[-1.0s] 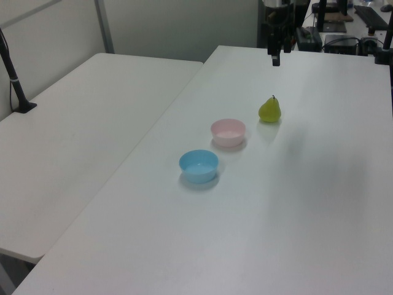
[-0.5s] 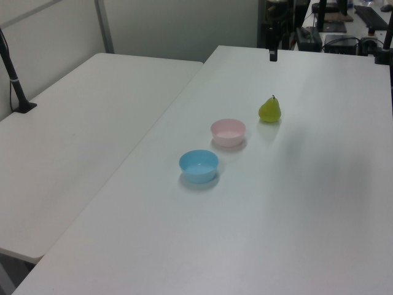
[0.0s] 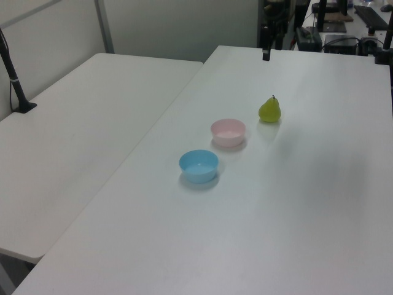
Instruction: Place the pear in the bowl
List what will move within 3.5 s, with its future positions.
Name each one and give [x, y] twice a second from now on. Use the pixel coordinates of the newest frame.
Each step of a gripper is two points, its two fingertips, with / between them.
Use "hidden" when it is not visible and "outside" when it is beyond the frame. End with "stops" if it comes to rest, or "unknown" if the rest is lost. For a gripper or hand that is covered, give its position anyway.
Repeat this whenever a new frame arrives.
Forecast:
green pear: [270, 111] [270, 111] [270, 111] [270, 110] [263, 96] [244, 90] [230, 121] [230, 126]
gripper: [278, 51]/[267, 61] [274, 73]/[268, 84] [274, 92]/[271, 104] [271, 106]/[269, 118] [266, 96]/[264, 105] [248, 86]/[241, 94] [233, 118]/[226, 127] [235, 114]/[225, 127]

